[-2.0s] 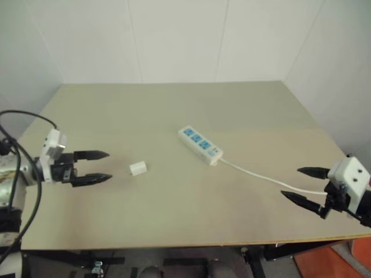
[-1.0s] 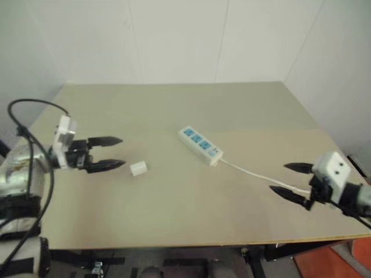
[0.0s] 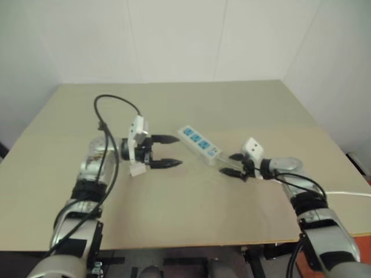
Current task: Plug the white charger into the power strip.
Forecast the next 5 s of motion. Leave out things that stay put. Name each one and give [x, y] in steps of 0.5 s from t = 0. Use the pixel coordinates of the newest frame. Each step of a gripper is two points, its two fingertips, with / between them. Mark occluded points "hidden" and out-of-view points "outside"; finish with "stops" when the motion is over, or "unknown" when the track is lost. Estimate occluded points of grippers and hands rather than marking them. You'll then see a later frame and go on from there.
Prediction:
white power strip with blue sockets: [200, 145] [198, 145] [205, 164] [207, 166] [208, 167] [209, 168] [209, 168] [209, 168] [209, 168] [209, 168] [206, 171]
left gripper: [179, 140]/[183, 162] [179, 149]/[181, 172] [180, 154]/[180, 178] [180, 156]/[179, 179] [181, 157]/[179, 181] [182, 157]/[179, 181] [183, 156]/[181, 181] [184, 156]/[182, 181] [185, 157]/[183, 182] [186, 158]/[184, 182] [181, 157]/[180, 180]
right gripper: [228, 157]/[219, 170] [224, 160]/[221, 164] [236, 182]/[233, 185] [237, 174]/[228, 182] [238, 167]/[224, 179] [232, 167]/[216, 180] [230, 169]/[214, 182] [228, 169]/[213, 182] [228, 170]/[213, 183] stops

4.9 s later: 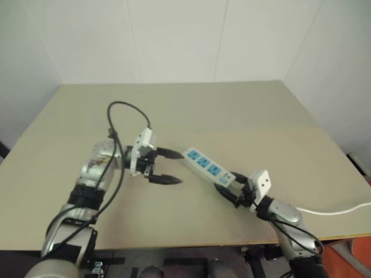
white power strip with blue sockets: [208, 169] [196, 176] [184, 184] [174, 189] [175, 188] [175, 187] [175, 187] [175, 186] [176, 187] [175, 190] [174, 192]
white charger: hidden hidden hidden [133, 170] [133, 170] [134, 169] [137, 162] [141, 156] [158, 146] [173, 162] [184, 178]
left gripper: [184, 158]/[183, 181] [169, 154]/[169, 176] [155, 151]/[155, 170] [143, 150]/[143, 167] [142, 157]/[143, 173] [143, 160]/[145, 175] [147, 154]/[149, 166] [150, 148]/[152, 157] [168, 137]/[169, 144] [182, 152]/[181, 159] [192, 168]/[191, 177]
right gripper: [228, 171]/[214, 184] [217, 175]/[206, 191] [206, 179]/[197, 198] [197, 182]/[191, 203] [197, 181]/[190, 202] [197, 180]/[190, 201] [197, 180]/[190, 201] [198, 180]/[191, 201] [198, 181]/[191, 202] [196, 182]/[191, 204] [195, 183]/[191, 205]

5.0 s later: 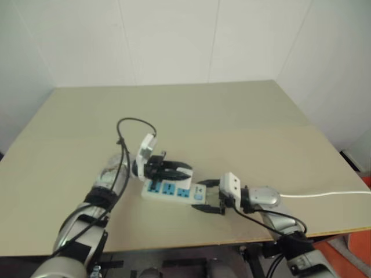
white charger: [184, 178] [184, 185] [183, 188] [183, 191] [181, 191] [180, 192] [179, 193] [181, 193] [184, 193] stops
left gripper: [192, 168]/[191, 177] [192, 174]/[190, 183] [191, 178]/[190, 188] [191, 181]/[190, 191] [188, 182]/[186, 193] [185, 183]/[183, 195] [176, 180]/[175, 197] [161, 170]/[160, 190] [146, 160]/[145, 184] [139, 162]/[138, 186] [132, 163]/[131, 188]
right gripper: [195, 183]/[191, 205] [195, 184]/[190, 206] [195, 184]/[190, 207] [194, 185]/[190, 207] [194, 185]/[189, 207] [193, 186]/[188, 208] [193, 186]/[188, 209] [196, 186]/[192, 211] [199, 186]/[195, 213] [229, 183]/[229, 211] [256, 180]/[257, 210]

